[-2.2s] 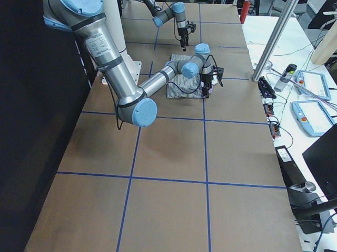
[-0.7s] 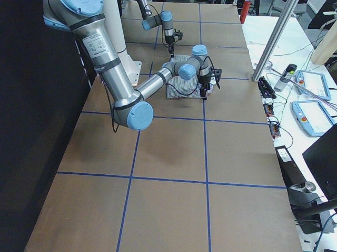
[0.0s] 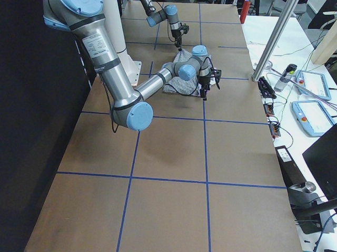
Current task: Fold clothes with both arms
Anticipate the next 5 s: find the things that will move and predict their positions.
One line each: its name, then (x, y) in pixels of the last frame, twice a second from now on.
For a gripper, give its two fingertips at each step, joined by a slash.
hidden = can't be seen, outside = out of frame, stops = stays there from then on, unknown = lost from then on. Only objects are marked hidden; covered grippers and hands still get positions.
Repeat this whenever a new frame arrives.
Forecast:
striped shirt: (188, 75) (198, 70) (208, 65) (210, 65) (210, 65) (210, 65) (210, 66) (210, 66) (208, 69) (203, 77) (202, 81)
robot's left gripper: (181, 52)/(181, 52) (206, 48)/(206, 48) (224, 49)/(224, 49) (223, 44)/(221, 49) (220, 43)/(217, 49) (219, 44)/(216, 50) (219, 45)/(216, 50) (219, 45)/(215, 51) (218, 45)/(215, 51) stops
robot's right gripper: (208, 91)/(205, 100) (208, 91)/(205, 100) (208, 89)/(204, 98) (206, 83)/(200, 92) (211, 80)/(206, 85) (213, 78)/(208, 83) (210, 79)/(205, 83) (208, 81)/(207, 82) (206, 83)/(205, 84) (195, 91)/(194, 91) (189, 93)/(187, 95)

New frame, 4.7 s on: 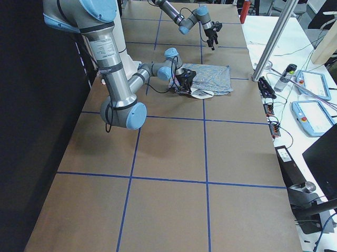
robot's left gripper: (217, 46)/(213, 52) (216, 46)/(213, 52) (215, 46)/(211, 52) (215, 46)/(211, 51) (214, 46)/(211, 51) (214, 46)/(210, 52) (212, 47)/(209, 52) stops
robot's right gripper: (190, 93)/(190, 94) (188, 89)/(184, 94) (179, 81)/(174, 89) (175, 80)/(173, 86) (175, 84)/(175, 87) (175, 86)/(175, 88) (175, 88)/(175, 89) (174, 88)/(174, 88) (179, 83)/(178, 86) (181, 84)/(181, 87) (182, 86)/(181, 88)

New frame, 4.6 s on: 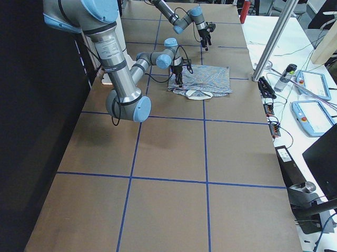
robot's left gripper: (210, 47)/(207, 52) (210, 47)/(207, 52) (210, 47)/(207, 52) (210, 47)/(207, 52) (208, 47)/(205, 51) (189, 54)/(189, 57) (178, 62)/(179, 64) (173, 65)/(174, 67) (170, 67)/(171, 68) stops
robot's right gripper: (181, 84)/(181, 87) (181, 86)/(181, 87) (181, 87)/(181, 87) (179, 91)/(179, 92) (183, 83)/(181, 91) (181, 79)/(177, 90) (182, 79)/(177, 90) (182, 80)/(178, 91) (183, 80)/(178, 91) (183, 80)/(178, 91) (180, 78)/(174, 85)

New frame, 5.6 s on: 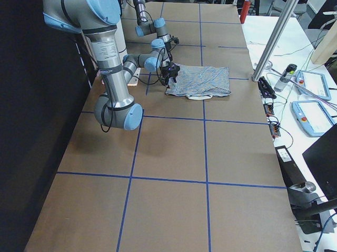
striped shirt: (199, 82) (199, 82) (199, 82) (199, 82) (199, 82) (200, 82) (200, 81) (197, 80) (189, 77) (182, 75) (179, 75)
robot's left gripper: (171, 67)/(171, 67) (171, 67)/(171, 67) (171, 67)/(171, 67) (171, 67)/(171, 67) (171, 67)/(171, 67) (171, 67)/(171, 67) (172, 66)/(172, 66) (169, 54)/(169, 55) (160, 38)/(160, 38) (173, 43)/(173, 43) (188, 50)/(188, 50)
robot's right gripper: (175, 83)/(169, 88) (177, 85)/(169, 91) (178, 85)/(170, 91) (178, 87)/(170, 93) (177, 89)/(171, 93) (177, 88)/(173, 90) (177, 87)/(176, 87) (172, 75)/(171, 76) (156, 64)/(155, 65) (165, 67)/(164, 67) (183, 74)/(182, 74)

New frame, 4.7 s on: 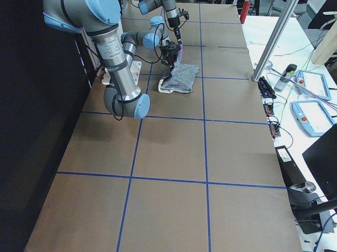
striped shirt: (179, 74) (180, 76) (181, 77) (182, 78) (182, 78) (182, 78) (184, 78) stops
robot's left gripper: (180, 45)/(180, 45) (193, 54)/(193, 54) (199, 60)/(199, 60) (203, 52)/(202, 55) (204, 44)/(201, 49) (204, 43)/(201, 48) (203, 43)/(201, 48) (202, 43)/(200, 48) (199, 37)/(195, 42) (199, 15)/(194, 21) (196, 2)/(192, 8)
robot's right gripper: (173, 69)/(172, 69) (187, 77)/(187, 77) (191, 81)/(190, 82) (193, 77)/(188, 82) (187, 73)/(181, 80) (188, 76)/(184, 82) (205, 84)/(200, 90) (216, 89)/(212, 95) (214, 102)/(213, 110) (206, 130)/(208, 143) (181, 158)/(181, 175)

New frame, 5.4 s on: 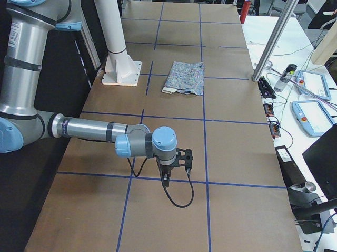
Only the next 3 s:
robot's right gripper: (168, 164)/(167, 182) (166, 157)/(164, 176) (164, 159)/(161, 178) (163, 161)/(161, 179) (163, 162)/(160, 180) (159, 165)/(155, 183) (156, 166)/(152, 184)

